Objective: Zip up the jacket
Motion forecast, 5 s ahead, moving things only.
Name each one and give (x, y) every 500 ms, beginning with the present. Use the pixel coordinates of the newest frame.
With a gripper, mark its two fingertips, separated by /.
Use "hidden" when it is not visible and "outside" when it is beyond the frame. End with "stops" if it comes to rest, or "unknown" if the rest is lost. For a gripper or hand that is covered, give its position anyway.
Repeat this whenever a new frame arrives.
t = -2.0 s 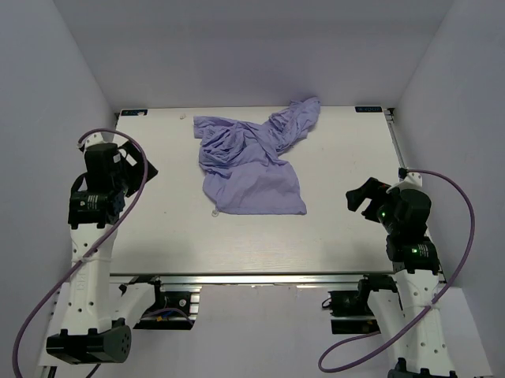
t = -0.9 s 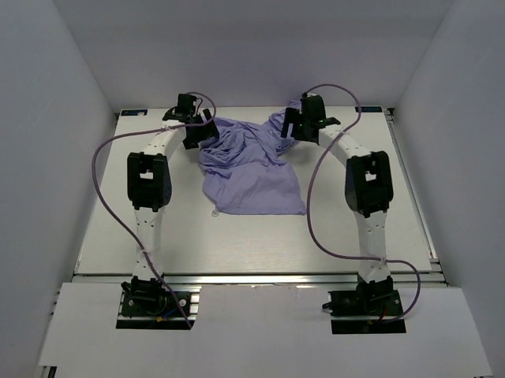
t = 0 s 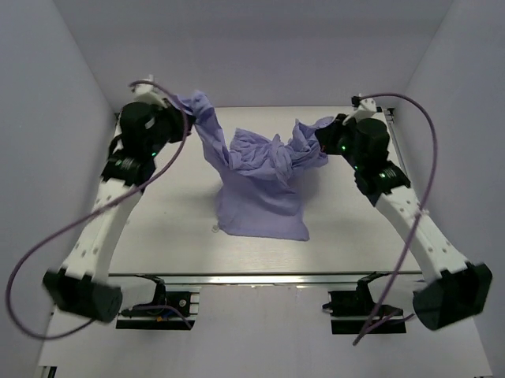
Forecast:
lavender jacket: (260, 173) (264, 183) (265, 218) (274, 225) (274, 225) (273, 225) (268, 193) (265, 169) (264, 168) (264, 168) (255, 168)
robot's left gripper: (194, 118)/(194, 118) (125, 120)/(125, 120) (156, 113)/(156, 113) (165, 166)/(183, 152) (207, 186)/(229, 179) (242, 218)/(264, 216) (248, 172)/(265, 163) (231, 167)/(250, 160) (196, 217)/(218, 207) (194, 225)/(216, 215) (193, 220)/(215, 210)
robot's right gripper: (317, 131)/(317, 131) (369, 136)/(369, 136) (353, 135)/(353, 135) (322, 158)/(343, 164) (325, 196)/(346, 201) (321, 226)/(341, 235) (314, 194)/(333, 202) (321, 169)/(342, 175) (354, 210)/(374, 226) (367, 212)/(367, 212) (320, 164)/(320, 164)

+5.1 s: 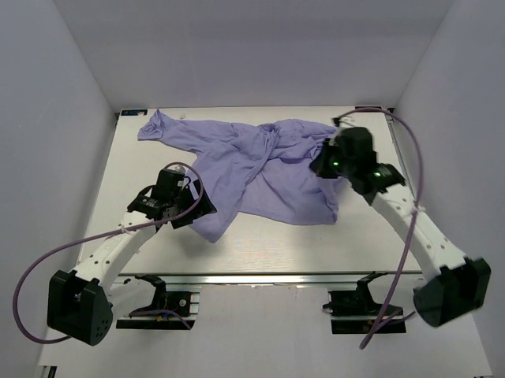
lavender jacket: (254, 168) (251, 170) (251, 171) (251, 171) (251, 171) (251, 171) (259, 171) (261, 176) (259, 180) (258, 178) (257, 174)
robot's left gripper: (193, 220)/(215, 210) (188, 224)/(211, 214) (194, 227)/(217, 216) (234, 232)/(256, 234) (259, 233)/(274, 237) (269, 234)/(269, 234) (269, 236)/(269, 236) (241, 225)/(241, 225) (221, 209)/(244, 207) (218, 194)/(242, 190) (211, 196)/(233, 190)
robot's right gripper: (311, 166)/(311, 166) (259, 225)/(260, 225) (268, 245)/(287, 235) (316, 158)/(339, 166) (339, 150)/(357, 160) (332, 153)/(332, 153) (357, 122)/(357, 122) (322, 103)/(322, 103) (299, 145)/(321, 149) (286, 210)/(308, 211) (292, 219)/(313, 226)

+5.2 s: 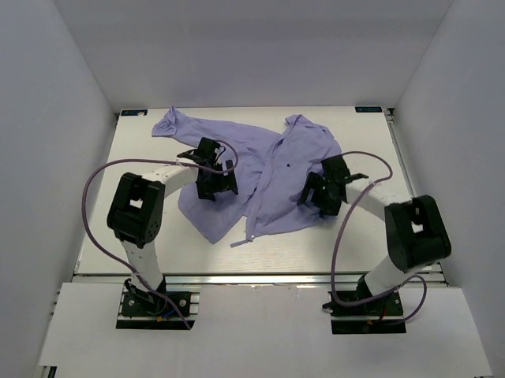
lavender jacket: (256, 172) (264, 167) (269, 168) stops
robot's left gripper: (215, 198)/(237, 192) (256, 213)/(276, 208) (232, 200)/(255, 195) (210, 222)/(234, 215) (210, 222)/(234, 215) (208, 222)/(232, 215) (205, 224)/(229, 217) stops
robot's right gripper: (300, 203)/(320, 212) (330, 169)/(349, 178) (297, 208)/(317, 210) (285, 210)/(304, 212) (276, 210)/(293, 211) (259, 214)/(277, 212) (246, 227)/(266, 222) (277, 218)/(299, 215) (285, 223)/(299, 219) (278, 224)/(293, 220) (282, 222)/(286, 221)

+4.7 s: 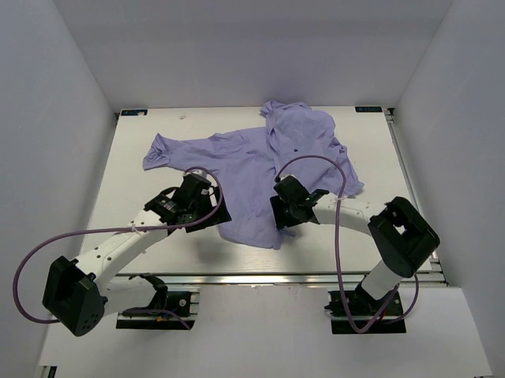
robot's left gripper: (205, 225)/(229, 218) (206, 225)/(231, 218) (211, 226)/(235, 220) (218, 226)/(242, 220) (218, 226)/(242, 220) (218, 224)/(242, 218) (215, 215)/(240, 210) (225, 205)/(250, 201) (231, 203)/(254, 200) (244, 234)/(267, 238) (249, 245)/(267, 251)
robot's right gripper: (278, 224)/(291, 221) (291, 223)/(293, 222) (304, 223)/(304, 223) (297, 234)/(309, 232) (296, 233)/(309, 230) (295, 229)/(305, 227) (291, 231)/(303, 230) (283, 232)/(288, 231) (289, 238)/(289, 238) (303, 230)/(303, 230) (305, 236)/(305, 236)

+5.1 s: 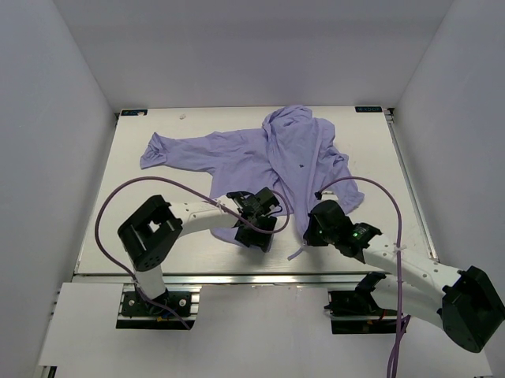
robot's left gripper: (250, 245)/(266, 250) (257, 244)/(268, 248) (255, 242)/(271, 247) (256, 237)/(272, 241) (258, 242)/(271, 246) (264, 244)/(268, 246) (270, 236)/(270, 236) (278, 209)/(278, 209) (270, 219)/(270, 219) (264, 229)/(264, 229) (263, 230)/(263, 230)
robot's right gripper: (305, 236)/(305, 236) (306, 240)/(306, 240) (307, 240)/(307, 240) (307, 239)/(307, 239) (307, 240)/(307, 240) (309, 241)/(309, 241) (297, 233)/(297, 233) (288, 222)/(288, 222) (295, 244)/(295, 244) (292, 250)/(300, 249) (291, 251)/(299, 250)

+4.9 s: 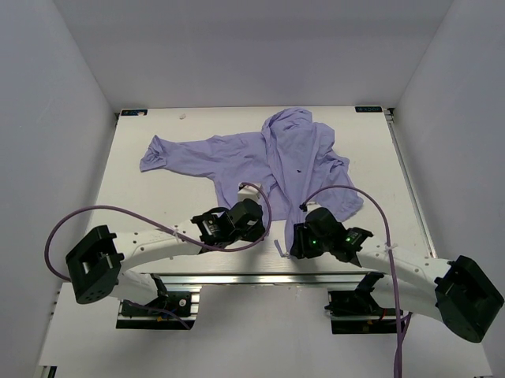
robot's left gripper: (264, 229)/(264, 229) (263, 229)/(263, 229) (261, 230)/(261, 230) (258, 228)/(258, 228) (263, 222)/(263, 222) (262, 218)/(262, 218) stops
robot's right gripper: (291, 252)/(299, 250) (288, 254)/(297, 251) (283, 251)/(292, 249) (281, 249)/(281, 249) (281, 239)/(281, 239) (280, 230)/(280, 230) (281, 228)/(281, 228) stops

